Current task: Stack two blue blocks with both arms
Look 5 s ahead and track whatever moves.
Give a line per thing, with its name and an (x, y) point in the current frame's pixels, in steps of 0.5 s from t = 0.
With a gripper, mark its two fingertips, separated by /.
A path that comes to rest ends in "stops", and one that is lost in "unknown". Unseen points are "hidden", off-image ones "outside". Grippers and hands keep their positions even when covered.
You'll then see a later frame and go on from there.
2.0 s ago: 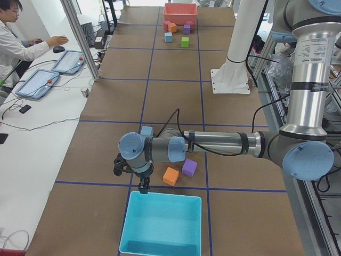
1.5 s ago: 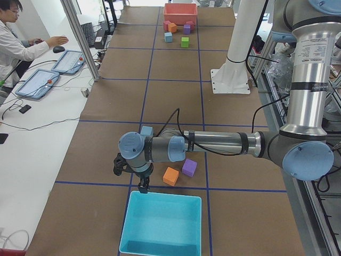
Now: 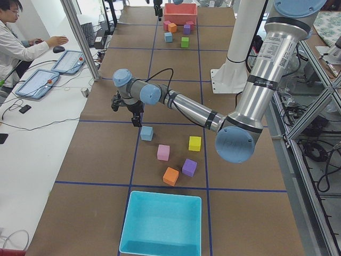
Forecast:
left gripper: (136, 127)/(139, 123) (137, 130)/(140, 126) (137, 132)/(140, 129) (138, 132)/(140, 129) (138, 132)/(141, 128) (139, 132)/(141, 128) (139, 132)/(141, 128) stops
right gripper: (159, 21)/(160, 19) (162, 26)/(163, 23) (165, 31)/(166, 28) (166, 33)/(167, 30) (167, 35)/(168, 32) (168, 36)/(168, 34) (168, 38)/(168, 35) (168, 39)/(168, 36) (166, 39)/(167, 35) (164, 37)/(165, 34) (163, 40)/(164, 36)

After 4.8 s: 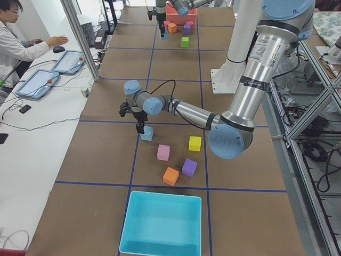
light blue block: (147, 133) (147, 133) (147, 133) (147, 132) (146, 122) (145, 106) (148, 96) (151, 86) (155, 78) (160, 73) (163, 70)
light blue block: (165, 35) (165, 43) (166, 52) (165, 60) (163, 67) (163, 73) (163, 75) stops
left gripper: (140, 133)/(142, 130) (141, 135)/(144, 130) (143, 137)/(146, 131) (143, 136)/(147, 130) (143, 126)/(146, 120) (143, 110)/(146, 105) (147, 100)/(149, 94) (150, 90)/(151, 84) (154, 82)/(155, 77) (159, 77)/(160, 72) (163, 74)/(163, 69)
right gripper: (163, 37)/(164, 33) (163, 45)/(164, 42) (163, 54)/(164, 50) (162, 62)/(163, 58) (160, 70)/(162, 66) (159, 74)/(161, 70) (157, 71)/(159, 67) (155, 67)/(157, 63) (152, 60)/(153, 56) (148, 49)/(149, 46) (146, 43)/(147, 40)

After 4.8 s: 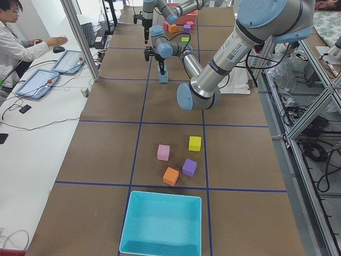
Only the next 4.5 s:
left gripper: (163, 74)/(163, 69) (164, 73)/(163, 68) (164, 73)/(164, 68) (164, 73)/(164, 68) (163, 72)/(163, 67) (160, 75)/(161, 70) (149, 94)/(151, 89) (138, 113)/(141, 109) (133, 135)/(137, 131) (142, 159)/(145, 154)

